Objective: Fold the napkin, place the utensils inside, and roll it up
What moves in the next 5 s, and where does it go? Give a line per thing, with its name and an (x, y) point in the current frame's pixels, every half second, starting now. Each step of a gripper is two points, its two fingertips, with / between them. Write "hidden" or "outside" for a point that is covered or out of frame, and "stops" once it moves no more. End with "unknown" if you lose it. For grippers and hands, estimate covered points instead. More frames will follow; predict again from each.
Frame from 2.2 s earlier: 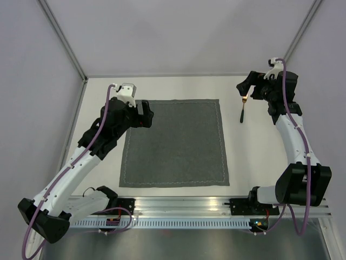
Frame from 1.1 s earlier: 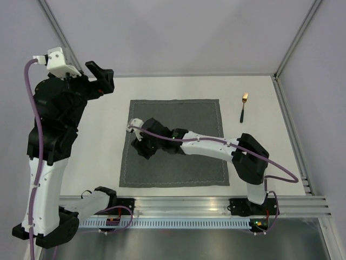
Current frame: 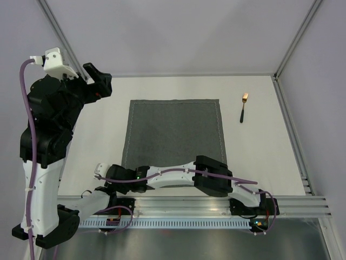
grey cloth napkin: (175, 144) (175, 144) (175, 144) (175, 144) (175, 144) (176, 141) (178, 138) (182, 135) (186, 132) (187, 131) (188, 130)
robot's left gripper: (86, 80)/(109, 74) (87, 80)/(109, 75) (86, 82)/(109, 76) (87, 82)/(110, 76) (85, 82)/(108, 76) (84, 82)/(107, 76) (87, 81)/(110, 75) (99, 81)/(121, 76) (107, 81)/(127, 77) (111, 82)/(131, 77) (113, 81)/(133, 77)
robot's right gripper: (117, 187)/(119, 182) (118, 187)/(120, 181) (117, 187)/(120, 181) (118, 185)/(121, 180) (120, 180)/(120, 180) (117, 166)/(117, 166) (135, 129)/(135, 129) (168, 109)/(168, 109) (188, 101)/(188, 101) (200, 98)/(200, 98) (210, 94)/(210, 94)

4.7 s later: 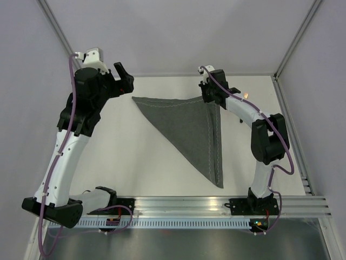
robot's left gripper: (112, 81)/(132, 77) (114, 81)/(133, 77) (114, 83)/(134, 78) (115, 83)/(134, 78) (115, 83)/(134, 79) (115, 84)/(135, 79) (116, 85)/(135, 80) (118, 90)/(137, 86) (122, 92)/(140, 88) stops
robot's right gripper: (205, 95)/(205, 95) (212, 93)/(212, 93) (213, 96)/(213, 96) (213, 96)/(213, 96) (214, 93)/(214, 93) (216, 93)/(216, 93) (216, 96)/(216, 96) (219, 95)/(228, 93) (244, 109)/(251, 110) (246, 113)/(252, 114) (249, 115)/(249, 115)

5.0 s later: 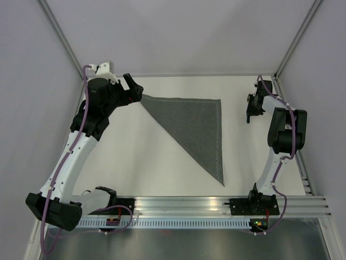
gold fork with dark green handle: (249, 108) (244, 106) (216, 107) (182, 124) (174, 131) stops
robot's right gripper: (249, 115)/(249, 115) (246, 113)/(246, 113) (219, 112)/(219, 112) (186, 128)/(186, 128) (178, 136)/(178, 136) (178, 137)/(178, 137) (179, 137)/(179, 137) (181, 136)/(181, 136) (180, 136)/(180, 136) (180, 137)/(180, 137) (176, 136)/(182, 131)

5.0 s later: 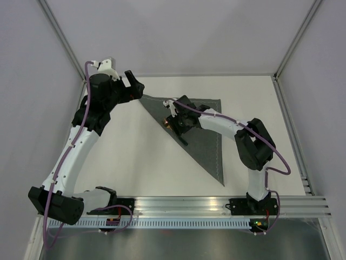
grey cloth napkin: (190, 128) (190, 128) (190, 128) (190, 128) (190, 128) (190, 128) (190, 128) (190, 128) (190, 126) (187, 121) (185, 118)
robot's left gripper: (125, 89)/(143, 85) (173, 131)/(187, 142) (202, 168)/(208, 187) (219, 175)/(222, 190) (223, 180)/(224, 191) (224, 181)/(225, 190) (225, 182)/(226, 187) (225, 180)/(225, 180) (222, 157)/(222, 157) (195, 125)/(195, 125) (171, 113)/(171, 113)
robot's right gripper: (175, 134)/(182, 128) (221, 80)/(233, 80) (246, 79)/(256, 81) (244, 79)/(254, 81) (244, 80)/(253, 82) (244, 82)/(252, 84) (244, 82)/(252, 84) (245, 82)/(252, 84) (245, 82)/(252, 84) (244, 84)/(251, 86) (237, 87)/(244, 88)

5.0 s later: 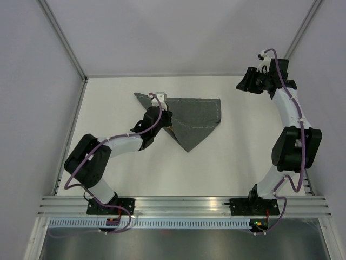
grey cloth napkin: (185, 118) (185, 118) (185, 118) (185, 118) (185, 118) (185, 118) (185, 118) (186, 118) (187, 118) (192, 121) (194, 122)
robot's left gripper: (172, 113)/(172, 113) (170, 114)/(170, 114) (167, 112)/(171, 111) (149, 100)/(156, 98) (134, 98)/(141, 94) (135, 100)/(141, 95) (138, 98)/(140, 97) (145, 99)/(145, 99) (155, 90)/(155, 90) (180, 116)/(180, 116) (185, 129)/(186, 130)
robot's right gripper: (237, 87)/(244, 88) (235, 88)/(243, 89) (235, 88)/(242, 89) (227, 94)/(234, 93) (223, 102)/(230, 100) (222, 105)/(228, 104) (222, 106)/(227, 104) (223, 106)/(227, 105) (223, 108)/(227, 107) (223, 110)/(227, 109) (222, 112)/(226, 111)

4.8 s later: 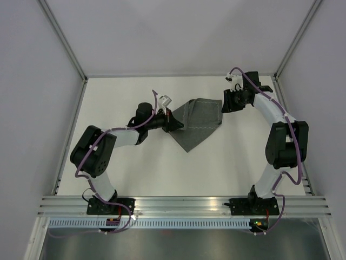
grey cloth napkin: (194, 121) (194, 122) (194, 122) (194, 122) (194, 122) (194, 122) (194, 122) (194, 122) (194, 122) (193, 122) (186, 124)
robot's left gripper: (183, 125)/(183, 125) (186, 134)/(188, 136) (186, 132)/(191, 136) (177, 116)/(183, 118) (146, 121)/(154, 118) (137, 107)/(145, 102) (135, 107)/(144, 102) (136, 107)/(144, 103) (137, 108)/(145, 104) (138, 108)/(146, 104) (137, 115)/(144, 111)
robot's right gripper: (222, 111)/(227, 110) (221, 112)/(225, 111) (216, 113)/(221, 112) (203, 111)/(208, 109) (187, 117)/(191, 114) (173, 130)/(176, 127) (171, 135)/(174, 132) (172, 137)/(176, 132) (173, 137)/(177, 132) (175, 135)/(177, 133) (172, 138)/(173, 137)

